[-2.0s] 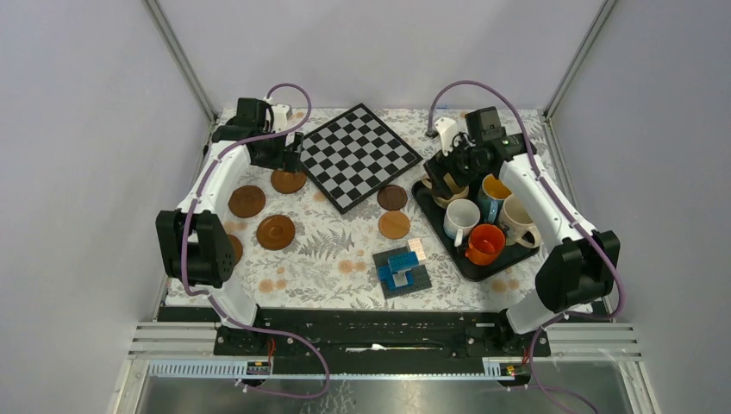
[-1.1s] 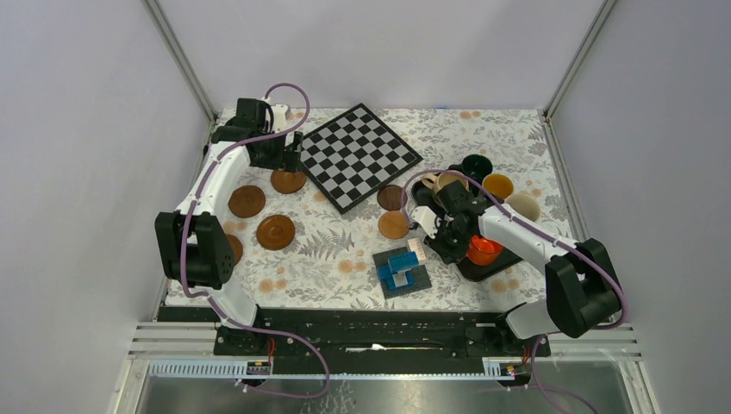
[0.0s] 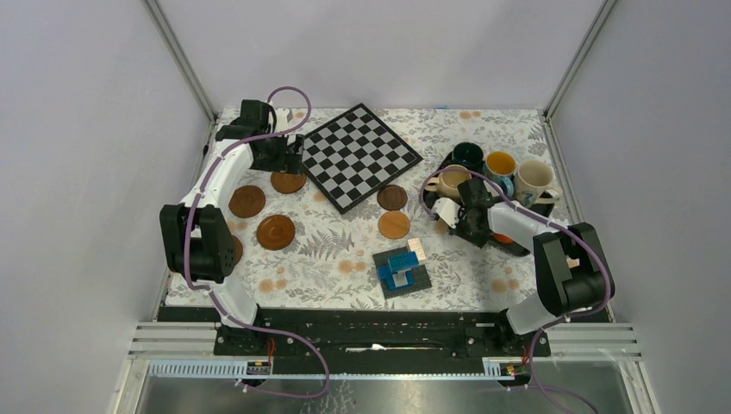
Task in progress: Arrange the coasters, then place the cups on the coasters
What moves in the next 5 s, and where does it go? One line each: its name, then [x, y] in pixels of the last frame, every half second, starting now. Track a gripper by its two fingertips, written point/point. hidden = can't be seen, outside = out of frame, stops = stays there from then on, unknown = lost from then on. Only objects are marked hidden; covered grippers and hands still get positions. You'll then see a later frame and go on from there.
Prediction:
black serving tray: [489, 204] [492, 181] [493, 162] [493, 156] stops
dark green mug: [467, 158] [464, 143] [462, 129] stops
blue mug with yellow interior: [499, 170] [498, 149] [497, 131] [496, 123] stops
tall cream mug: [533, 182] [533, 153] [532, 130] [531, 122] stops
round beige mug: [452, 182] [458, 169] [461, 154] stops
pale blue mug with white interior: hidden [497, 180] [498, 159] [497, 153] [497, 153] hidden hidden [497, 153] stops
orange mug: [505, 228] [524, 193] [525, 171] [525, 164] stops
robot's left gripper: [271, 170]/[301, 173] [270, 167]/[301, 170] [271, 168]/[301, 171] [273, 172]/[303, 176] [277, 167]/[303, 161] [286, 157]/[310, 148] [307, 138]/[329, 132] [302, 130]/[326, 129] [330, 176]/[340, 180] [346, 209]/[354, 210] [339, 187]/[355, 188]
robot's right gripper: [475, 243]/[476, 240] [486, 224]/[489, 218] [491, 202]/[496, 196] [486, 195]/[490, 188] [466, 191]/[471, 183] [461, 193]/[467, 184] [462, 203]/[468, 193] [453, 203]/[459, 193] [428, 206]/[432, 199] [412, 204]/[416, 197] [396, 204]/[401, 196]

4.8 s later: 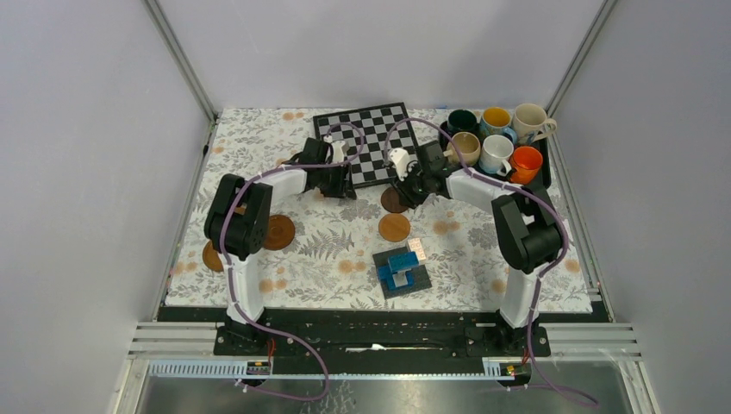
small light wooden coaster: [394, 228] [394, 228] [395, 226] [399, 224] [427, 218] [476, 219] [512, 219] [515, 218] hidden hidden [515, 218]
robot's left gripper: [346, 196]/[355, 196] [334, 186]/[354, 187] [312, 165]/[336, 167] [298, 164]/[324, 165] [294, 160]/[320, 161] [293, 161]/[320, 161] [293, 161]/[320, 161] [294, 171]/[319, 171] [283, 170]/[310, 169] [280, 176]/[307, 174] [275, 177]/[302, 175]
robot's right gripper: [401, 204]/[405, 198] [391, 209]/[401, 193] [388, 220]/[394, 202] [402, 213]/[411, 200] [434, 211]/[446, 202] [489, 218]/[502, 211] [527, 218]/[541, 212] [491, 198]/[503, 192] [418, 191]/[428, 184] [401, 194]/[410, 187] [406, 196]/[413, 190]

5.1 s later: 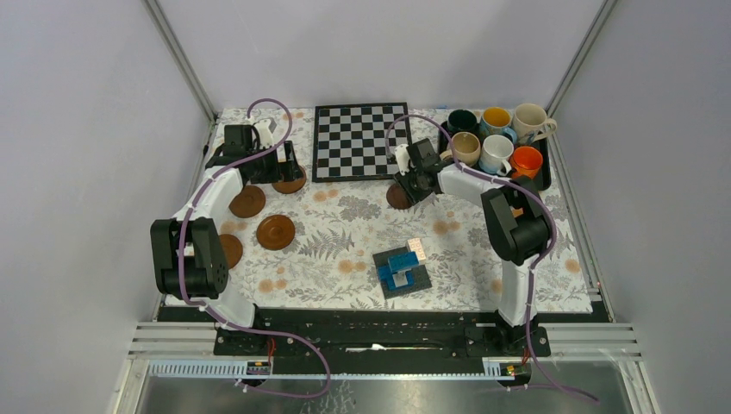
small dark wooden coaster: [401, 196] [435, 207] [465, 220] [474, 222] stops
large brown wooden coaster: [275, 232] [275, 232] [275, 232] [275, 232] [275, 232] [294, 229] [328, 225] [361, 220] [370, 218] stops
robot's left gripper: [275, 177]/[302, 175] [275, 178]/[302, 176] [276, 183]/[303, 182] [268, 185]/[296, 183] [250, 216]/[277, 220] [254, 230]/[271, 233] [301, 210]/[312, 213] [370, 200]/[382, 204] [330, 179]/[353, 181] [269, 183]/[297, 179] [262, 183]/[290, 178]
robot's right gripper: [410, 200]/[417, 194] [444, 210]/[452, 205] [477, 220]/[486, 215] [488, 221]/[496, 216] [483, 205]/[495, 199] [472, 198]/[485, 192] [467, 196]/[480, 189] [467, 200]/[479, 193] [426, 206]/[439, 196] [376, 211]/[390, 196] [374, 217]/[386, 203]

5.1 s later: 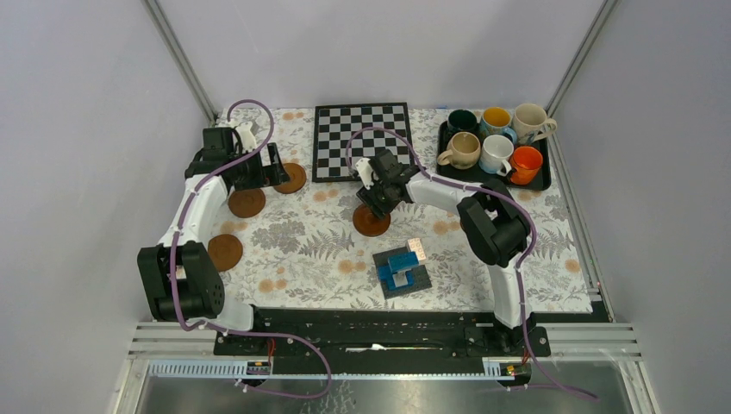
large brown wooden coaster: [371, 220] [403, 218] [425, 223] [429, 223] stops
large brown wooden coaster: [288, 178] [288, 178] [288, 178] [288, 178] [288, 178] [288, 178] [287, 180] [289, 189] [315, 210] [359, 211] [377, 215]
robot's left gripper: [261, 183]/[289, 178] [264, 187]/[291, 182] [266, 187]/[293, 182] [266, 190]/[292, 185] [255, 174]/[282, 168] [261, 175]/[285, 171] [264, 175]/[287, 176] [271, 188]/[284, 190] [301, 207]/[310, 208] [350, 203]/[358, 205] [366, 209]/[373, 211]
robot's right gripper: [376, 215]/[385, 204] [413, 212]/[422, 205] [430, 219]/[439, 212] [434, 218]/[444, 211] [432, 207]/[447, 196] [426, 201]/[442, 189] [427, 202]/[442, 190] [427, 202]/[442, 190] [426, 202]/[441, 190] [429, 202]/[445, 191] [432, 206]/[448, 195]

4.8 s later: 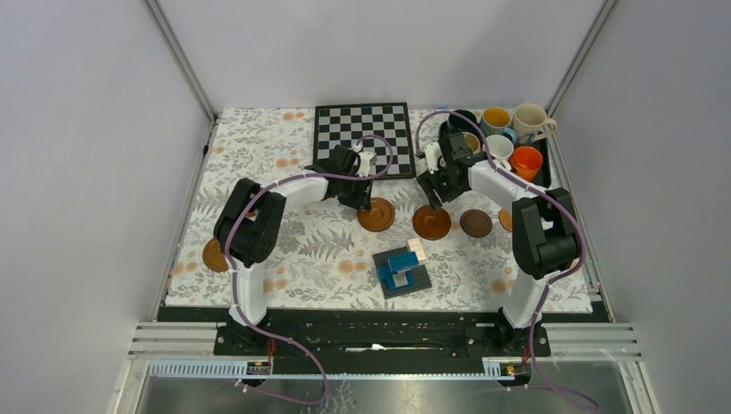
large brown wooden coaster: hidden [247, 201] [247, 201] [247, 201] [247, 201] [247, 201] [247, 201] [281, 208] [306, 213] [314, 216] [322, 220]
robot's left gripper: [363, 207]/[370, 210] [367, 209]/[375, 213] [319, 192]/[341, 194] [221, 201]/[246, 193] [216, 208]/[241, 201] [218, 205]/[242, 199] [231, 204]/[249, 201] [261, 200]/[271, 201] [299, 209]/[308, 212] [311, 211]/[319, 214] [312, 213]/[323, 218]
robot's right gripper: [432, 206]/[448, 196] [431, 206]/[447, 195] [428, 206]/[444, 195] [396, 197]/[410, 186] [381, 212]/[393, 200] [382, 218]/[390, 208] [382, 221]/[393, 207] [382, 212]/[396, 198] [385, 208]/[399, 195] stops

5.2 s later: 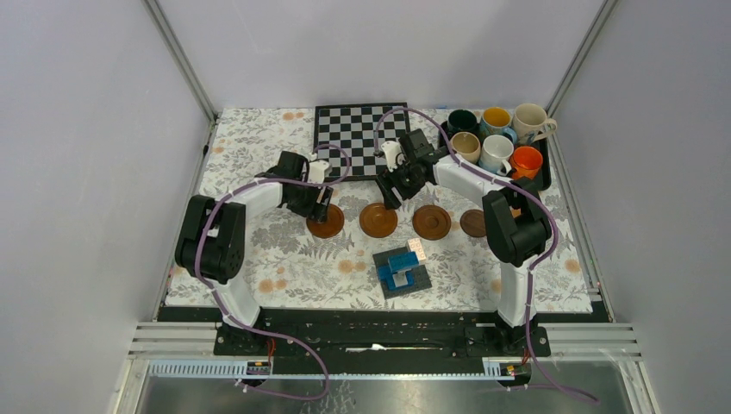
large brown wooden coaster: hidden [223, 252] [223, 252] [223, 252] [224, 252] [226, 250] [247, 237] [265, 226] [273, 220] stops
robot's left gripper: [308, 212]/[326, 220] [242, 209]/[271, 210] [197, 256]/[225, 249] [194, 263]/[219, 258] [201, 262]/[220, 257] [209, 252]/[223, 250] [233, 237]/[243, 236] [250, 223]/[260, 223] [261, 218]/[270, 218] [264, 218]/[274, 218] [259, 218]/[279, 219]
robot's right gripper: [387, 207]/[401, 194] [383, 203]/[401, 187] [383, 201]/[401, 185] [383, 199]/[401, 183] [385, 198]/[403, 181] [385, 198]/[403, 181] [392, 195]/[411, 179] [397, 199]/[416, 184] [399, 196]/[419, 181] [398, 194]/[418, 179] [396, 186]/[417, 171]

